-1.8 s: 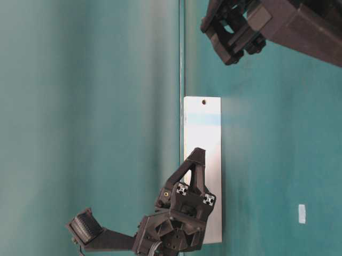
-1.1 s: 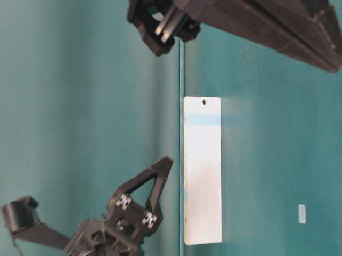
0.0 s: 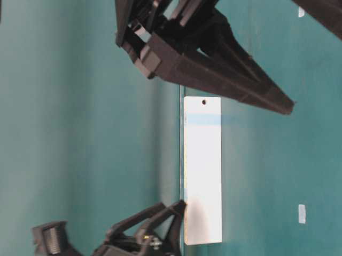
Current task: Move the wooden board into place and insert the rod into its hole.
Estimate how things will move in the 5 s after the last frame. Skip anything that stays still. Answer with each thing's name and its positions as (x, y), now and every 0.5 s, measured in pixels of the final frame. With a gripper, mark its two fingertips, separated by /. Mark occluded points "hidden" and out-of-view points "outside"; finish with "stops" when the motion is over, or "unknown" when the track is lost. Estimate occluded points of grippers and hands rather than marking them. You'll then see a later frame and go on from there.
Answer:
white wooden board with blue tape: (203, 170) (203, 170) (203, 170) (203, 171) (198, 170) (181, 153) (220, 128) (245, 123) (256, 117) (268, 113) (269, 112)
left gripper: (183, 202)/(162, 204) (205, 193)/(181, 195) (217, 185)/(189, 190) (220, 182)/(196, 187) (212, 178)/(196, 183) (197, 158)/(186, 161) (240, 134)/(227, 140) (269, 130)/(253, 136) (279, 126)/(262, 132) (290, 123)/(273, 129) (291, 122)/(272, 129)
right gripper: (291, 109)/(341, 53) (297, 118)/(341, 64) (303, 115)/(341, 60) (305, 114)/(341, 59) (305, 115)/(341, 60) (305, 116)/(341, 62) (310, 116)/(341, 63) stops

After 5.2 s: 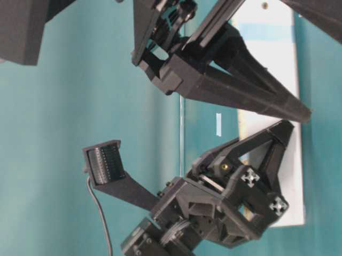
left gripper: (291, 123)/(272, 129) (286, 121)/(260, 127) (256, 162)/(235, 159) (250, 198)/(229, 190) (231, 198)/(212, 191) (231, 198)/(212, 191) (232, 198)/(213, 191) (234, 198)/(214, 191) (235, 198)/(215, 191) (236, 198)/(216, 191) (238, 198)/(218, 191)
right gripper: (309, 116)/(341, 64) (310, 114)/(341, 62) (261, 132)/(327, 95) (341, 160)/(341, 150) (341, 178)/(341, 165) (341, 195)/(341, 187) (341, 219)/(341, 213) (341, 218)/(341, 214) (341, 216)/(341, 216) (341, 225)/(341, 225) (341, 247)/(341, 247)

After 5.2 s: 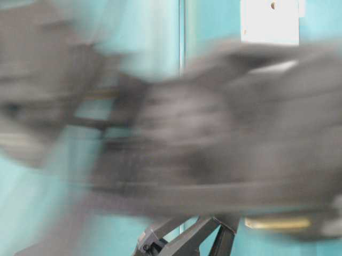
small wooden dowel rod: hidden (203, 200) (147, 163) (141, 109) (145, 82) (151, 57) (178, 49) (207, 43) (228, 40) (235, 36) (236, 34)
left gripper: (239, 198)/(219, 191) (242, 198)/(221, 191) (247, 197)/(227, 190) (261, 189)/(238, 183) (282, 169)/(252, 169) (300, 155)/(264, 159) (300, 156)/(271, 160) (298, 155)/(277, 158) stops
right gripper: (341, 255)/(341, 255) (194, 212)/(196, 220) (138, 172)/(132, 178) (133, 116)/(127, 121) (137, 86)/(131, 91) (143, 60)/(137, 64) (170, 52)/(164, 55) (200, 46)/(194, 49) (222, 43)/(215, 47) (229, 41)/(222, 44) (230, 37)/(224, 40)

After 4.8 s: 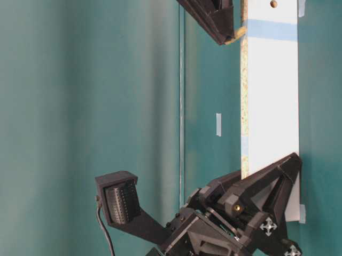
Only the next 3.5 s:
small wooden dowel rod: (236, 35) (236, 33) (238, 33) (243, 30) stops
left gripper: (298, 155)/(277, 158) (298, 155)/(277, 158) (298, 155)/(277, 158) (298, 155)/(277, 158) (298, 155)/(277, 158) (298, 155)/(277, 158) (301, 158)/(272, 162) (309, 166)/(264, 169)
right gripper: (230, 39)/(223, 43) (230, 34)/(224, 37) (232, 33)/(226, 36) (241, 19)/(235, 23) (239, 11)/(231, 17) (228, 6)/(212, 20) (206, 0)/(176, 9) outside

